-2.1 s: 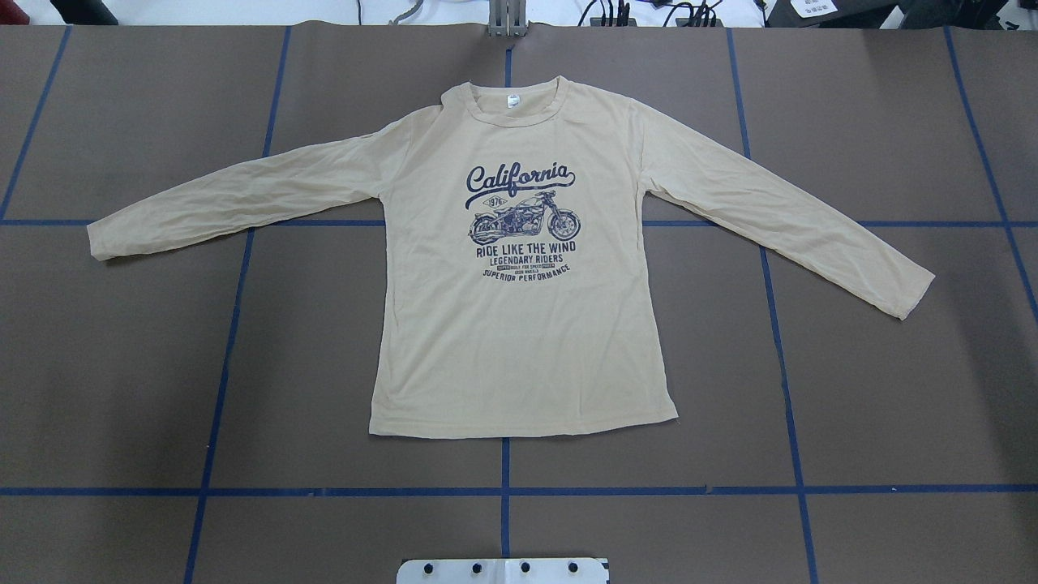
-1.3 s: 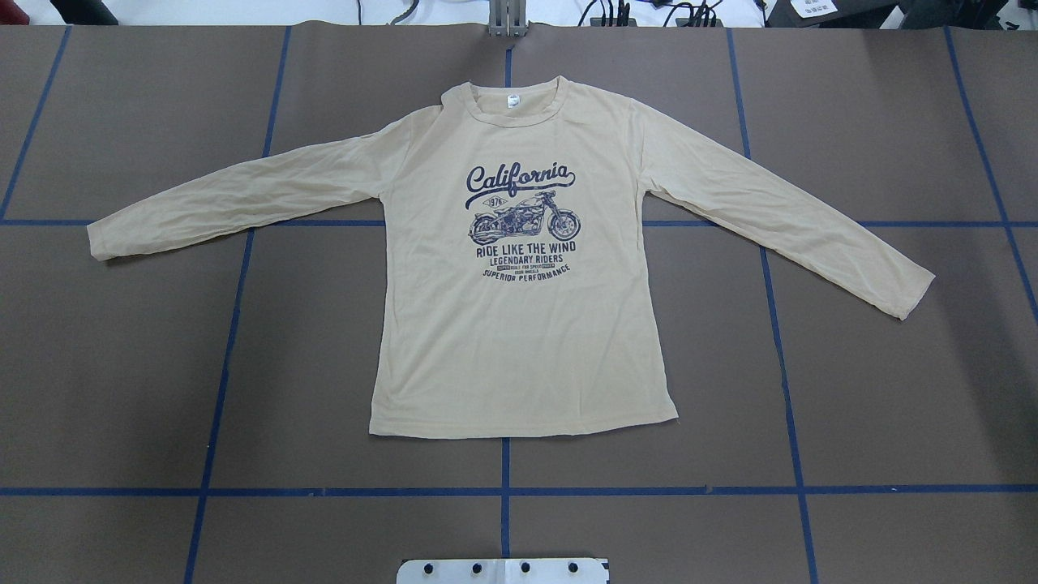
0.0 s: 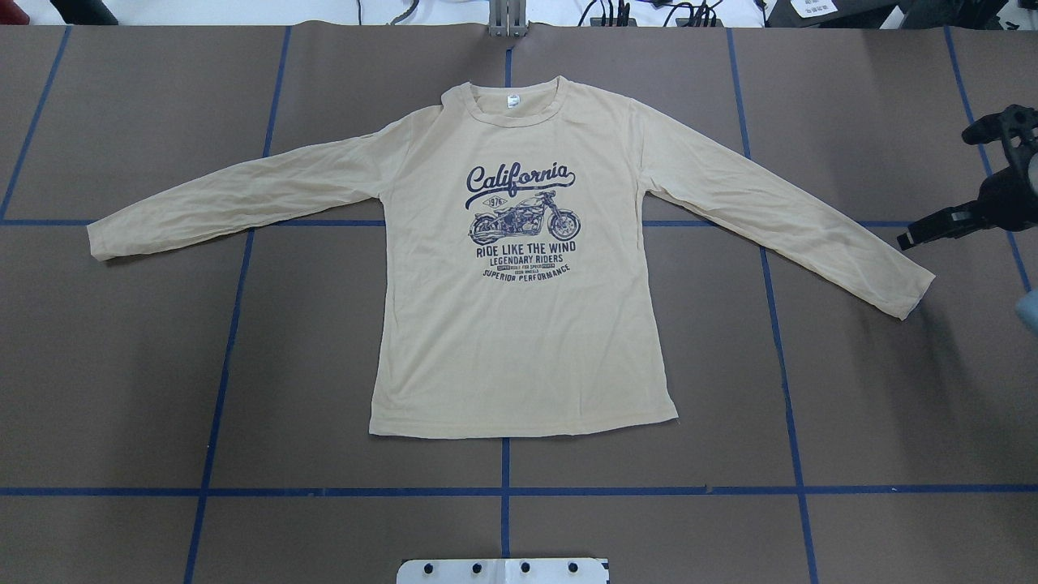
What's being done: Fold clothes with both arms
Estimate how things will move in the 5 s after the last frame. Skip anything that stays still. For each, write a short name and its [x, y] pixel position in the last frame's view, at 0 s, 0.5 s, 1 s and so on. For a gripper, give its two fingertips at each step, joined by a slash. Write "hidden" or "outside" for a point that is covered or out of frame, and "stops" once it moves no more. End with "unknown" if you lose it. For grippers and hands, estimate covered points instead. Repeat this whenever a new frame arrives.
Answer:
cream long-sleeve printed shirt: [519, 255] [519, 255] [519, 255] [519, 255] [519, 255] [519, 255] [519, 255] [515, 254] [506, 254] [497, 253] [486, 253]
robot's right gripper: [907, 241]/[956, 229] [874, 264]/[925, 254] [884, 279]/[936, 270] [887, 282]/[938, 273] [894, 288]/[945, 280] [897, 290]/[939, 284] [901, 287]/[920, 284] [898, 280]/[899, 280] [841, 238]/[843, 238] [735, 153]/[737, 153] [636, 69]/[638, 70]

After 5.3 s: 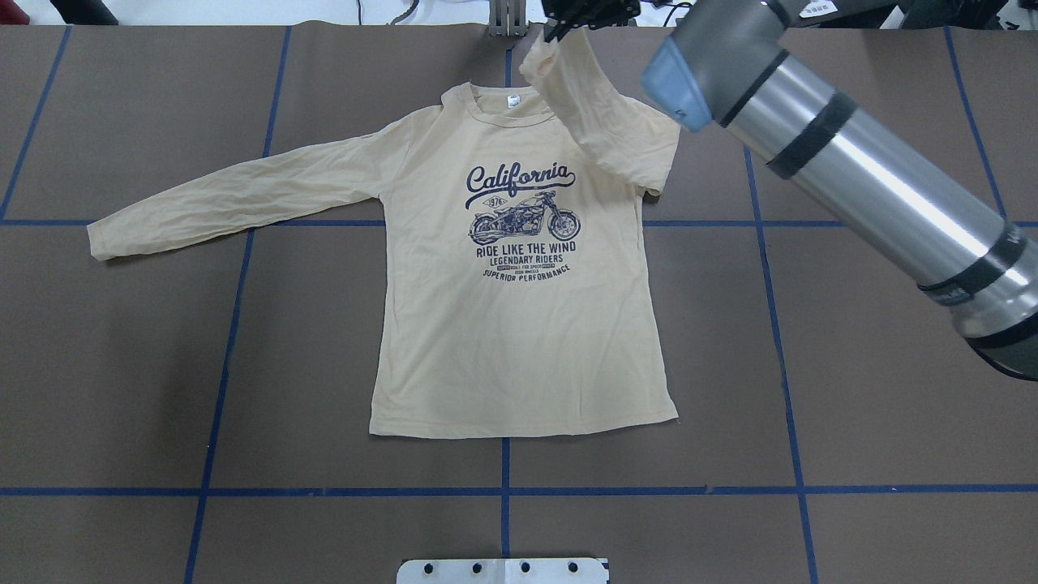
robot's left gripper: outside outside outside outside outside outside outside/[0, 153] [29, 199]/[88, 197] [70, 239]/[126, 239] [85, 243]/[122, 243] [103, 241]/[116, 241]
robot's right gripper: [554, 39]/[556, 40] [464, 89]/[466, 89] [446, 131]/[448, 131] [437, 126]/[439, 126] [384, 103]/[414, 104] [354, 77]/[419, 91] [441, 63]/[506, 83] [621, 103]/[684, 113] [667, 122]/[732, 128] stops

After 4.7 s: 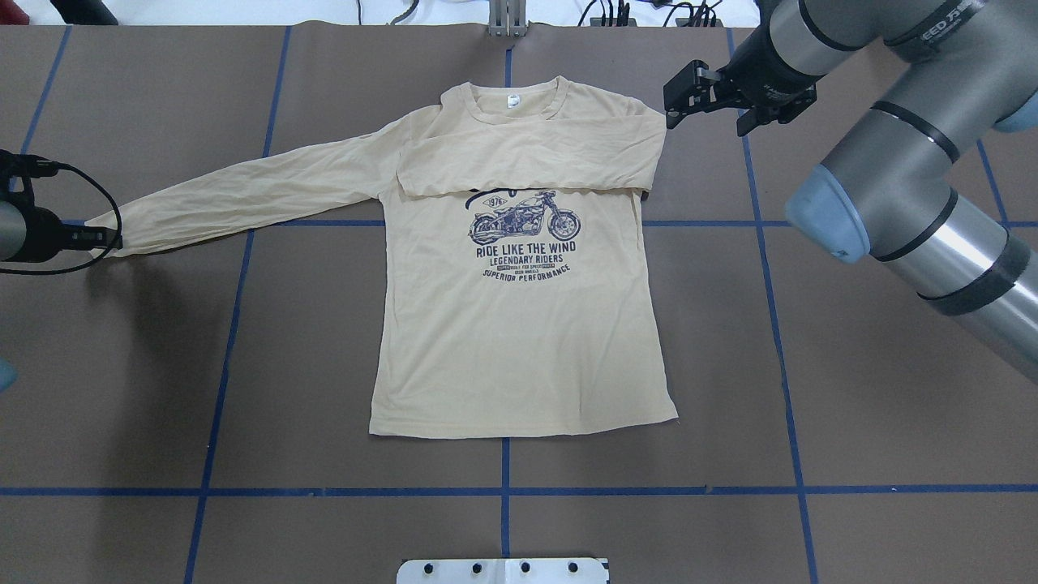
cream long-sleeve printed shirt: [478, 258] [480, 258] [483, 256] [495, 255] [506, 255] [517, 258] stops
robot's left gripper: [94, 243]/[118, 243] [114, 241]/[116, 241] [125, 204]/[127, 204] [175, 94]/[178, 93] [273, 27]/[276, 25] [434, 7]/[437, 5] outside [558, 34]/[560, 32] [579, 82]/[581, 81] [608, 153]/[611, 152] [604, 169]/[606, 168]
robot's right gripper: [670, 123]/[735, 129] [671, 123]/[736, 130] [725, 110]/[791, 120] [817, 137]/[886, 143] [842, 159]/[911, 165] [847, 164]/[916, 170] stops

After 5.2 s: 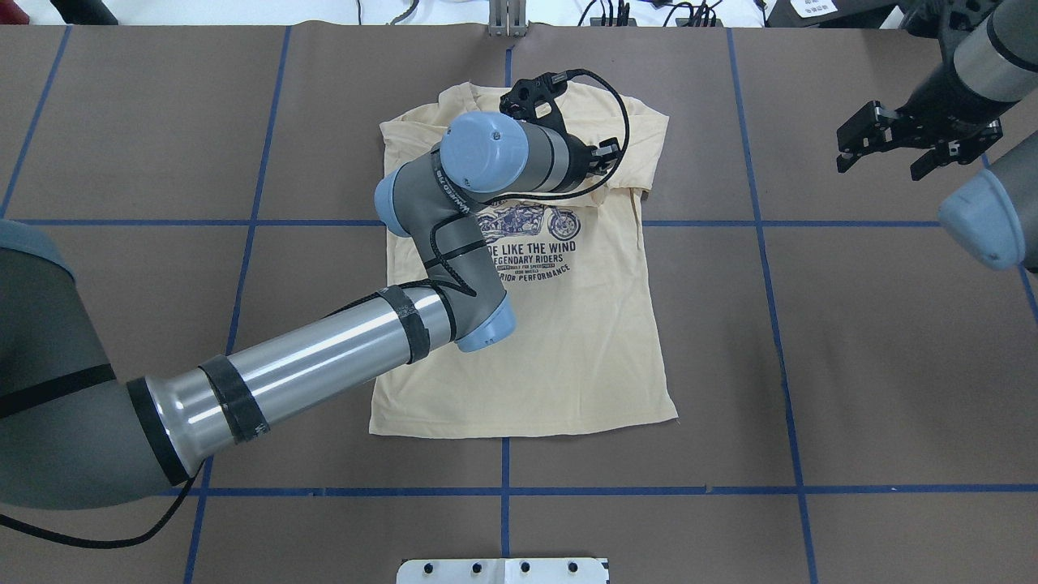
robot's left gripper: [600, 169]/[602, 169] [590, 168]/[593, 167] [599, 167]/[631, 154] [600, 162]/[638, 147] [525, 145]/[565, 127] [375, 175]/[420, 160] [267, 239]/[322, 230] [304, 302]/[358, 293] [326, 309]/[380, 298] [341, 305]/[396, 294] [344, 304]/[398, 293]
robot's right gripper: [841, 167]/[911, 174] [839, 168]/[908, 174] [839, 168]/[909, 174] [836, 165]/[905, 172] [804, 151]/[872, 164] [732, 180]/[797, 201] [664, 274]/[723, 295] [643, 337]/[701, 353] [635, 364]/[693, 377] [626, 376]/[683, 387] [624, 388]/[676, 397]

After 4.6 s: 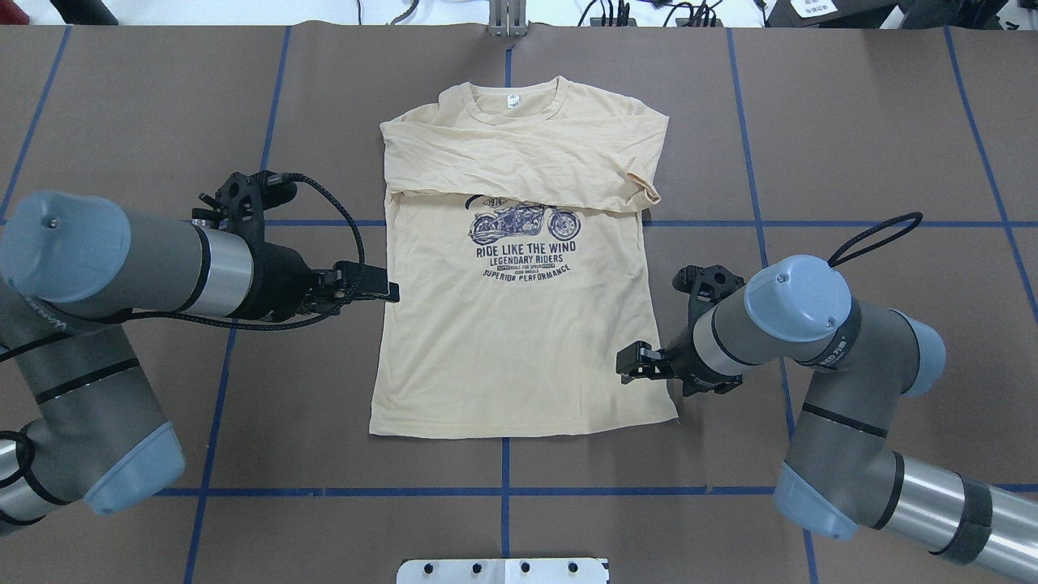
robot's left gripper: [342, 305]/[396, 294] [344, 304]/[398, 293] [343, 305]/[398, 294] [343, 305]/[398, 294] [344, 305]/[398, 293] [344, 304]/[398, 293] [343, 306]/[398, 295] [356, 359]/[412, 344] [355, 414]/[415, 402] [372, 417]/[425, 407] [367, 414]/[419, 404]
robot's right gripper: [625, 377]/[682, 388] [624, 389]/[676, 398] [634, 394]/[664, 400] [645, 396]/[661, 400] [646, 396]/[668, 401] [650, 397]/[668, 401] [654, 401]/[655, 401] [653, 395]/[654, 395] [650, 393]/[651, 393] [649, 389]/[650, 389] [651, 384]/[652, 384]

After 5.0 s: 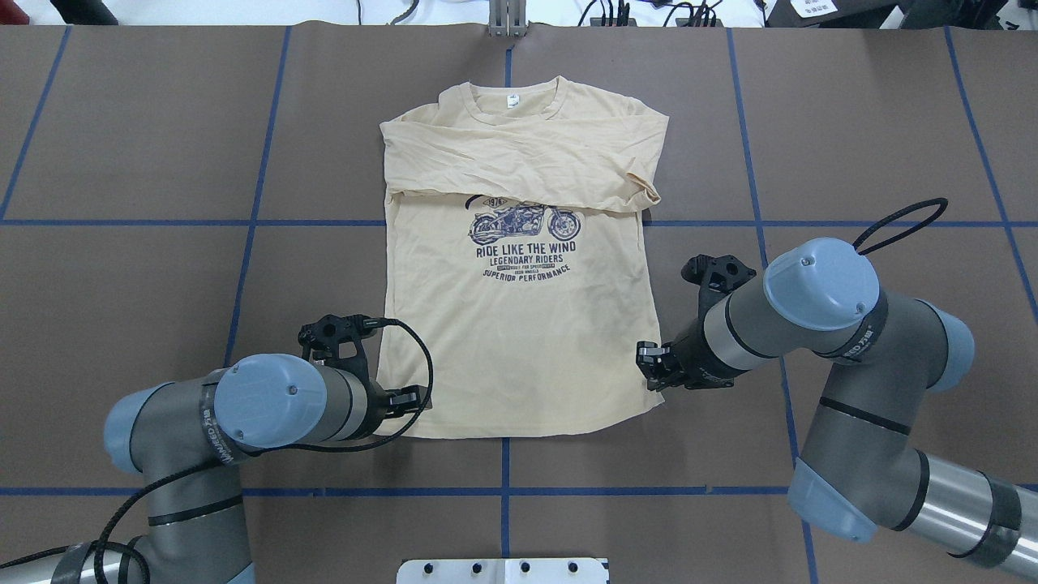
cream long-sleeve printed shirt: [521, 264] [521, 264] [521, 264] [521, 264] [522, 264] [536, 292] [547, 325] [549, 337] [549, 285] [551, 256] [552, 244]
robot's left gripper: [366, 414]/[419, 404] [359, 417]/[411, 407] [366, 418]/[409, 410] [384, 414]/[395, 412] [390, 411]/[391, 410] [390, 425]/[391, 425] [396, 495]/[397, 495] [406, 492]/[407, 492] [373, 359]/[375, 359] [382, 255]/[383, 255] [383, 222]/[385, 221]
robot's right gripper: [651, 384]/[652, 384] [651, 382]/[651, 382] [651, 381]/[651, 382] [650, 381]/[651, 382] [654, 384]/[655, 385] [687, 406]/[687, 406] [706, 477]/[706, 477] [697, 448]/[698, 448] [716, 330]/[717, 331] [724, 251]/[725, 251] [735, 206]/[735, 207]

